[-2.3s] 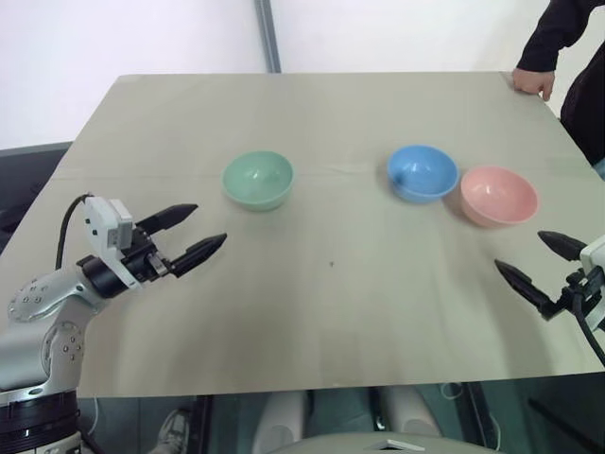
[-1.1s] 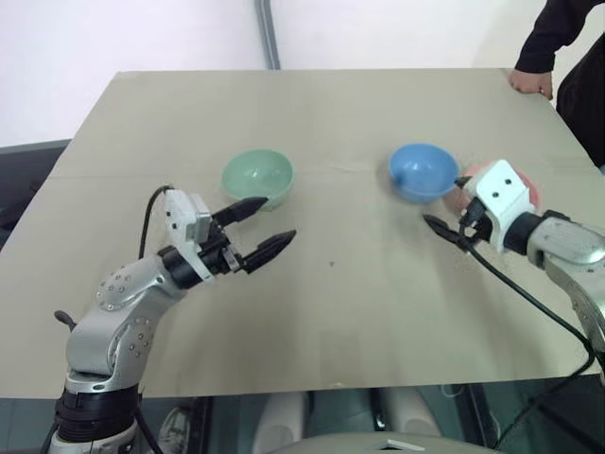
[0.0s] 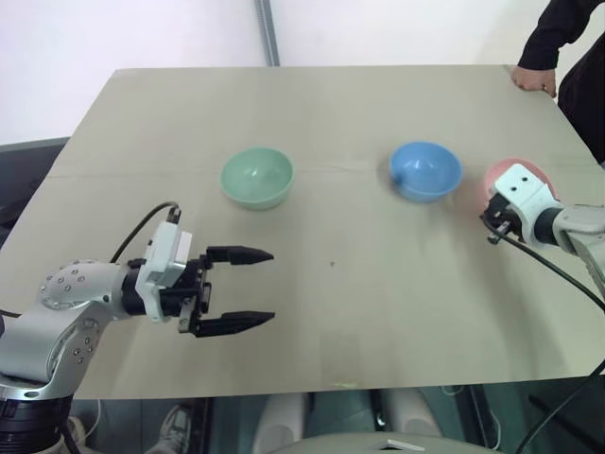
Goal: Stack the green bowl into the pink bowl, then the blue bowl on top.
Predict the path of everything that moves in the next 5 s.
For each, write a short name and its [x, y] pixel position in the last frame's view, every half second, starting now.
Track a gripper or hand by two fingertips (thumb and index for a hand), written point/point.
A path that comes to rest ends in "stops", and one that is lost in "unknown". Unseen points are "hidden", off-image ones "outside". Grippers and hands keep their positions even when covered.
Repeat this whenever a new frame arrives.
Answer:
pink bowl: [517, 190] [420, 222] [357, 253] [344, 260] [340, 261] [335, 261] [339, 261] [345, 260] stops
green bowl: [256, 178] [256, 178] [256, 178] [254, 179] [246, 180] [238, 182] [243, 181] [252, 179] [251, 177] [250, 176] [300, 187]
blue bowl: [425, 171] [416, 169] [410, 166] [408, 166] [401, 165] [393, 164] [398, 164] [405, 166] [407, 166] stops
left gripper: [274, 256]/[275, 314] [257, 253]/[259, 307] [245, 253]/[248, 305] [247, 248]/[253, 299] [240, 247]/[250, 296] [220, 253]/[236, 300] [200, 216]/[226, 261] [186, 156]/[217, 198] [212, 172]/[227, 201] [239, 189]/[237, 204] [282, 210]/[279, 220]
right gripper: [492, 202]/[480, 216] [415, 247]/[403, 259] [362, 264]/[355, 293] [368, 211]/[357, 256] [344, 156]/[331, 199] [267, 162]/[269, 211] [312, 183]/[313, 233] [419, 206]/[406, 257] [428, 200]/[409, 247] [438, 193]/[412, 238] [456, 218]/[427, 262]
human hand: [554, 96]/[541, 90] [552, 96]/[539, 90] [552, 96]/[538, 90] [549, 95]/[536, 89] [540, 92]/[528, 86] [531, 89]/[518, 83] [537, 91]/[524, 85] [545, 95]/[532, 89] [547, 95]/[534, 88] [550, 95]/[536, 88] [553, 97]/[540, 91]

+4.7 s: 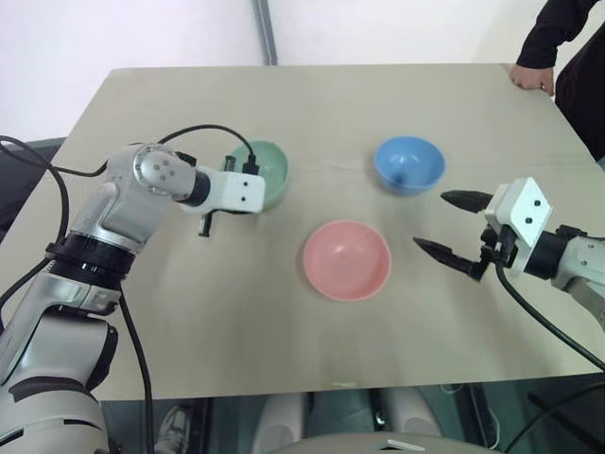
green bowl: [254, 175] [331, 195] [351, 215] [352, 239] [353, 253] stops
blue bowl: [409, 166] [412, 166] [414, 166] [414, 166] [416, 163] [413, 151] [404, 140] [398, 125] [353, 245] stops
left gripper: [248, 194]/[244, 205] [305, 221]/[303, 230] [339, 213]/[331, 223] [370, 187]/[353, 198] [394, 174]/[375, 186] [395, 175]/[384, 183] [389, 173]/[385, 180] [360, 157]/[357, 163] [306, 251]/[302, 255] [314, 237]/[302, 248] [321, 224]/[303, 241]
right gripper: [441, 195]/[413, 238] [466, 233]/[436, 278] [475, 239]/[442, 283] [475, 231]/[439, 273] [481, 228]/[440, 266] [484, 230]/[441, 267] [486, 231]/[442, 269] [489, 239]/[447, 276] [507, 249]/[463, 288] [501, 249]/[461, 292] [495, 249]/[458, 296]

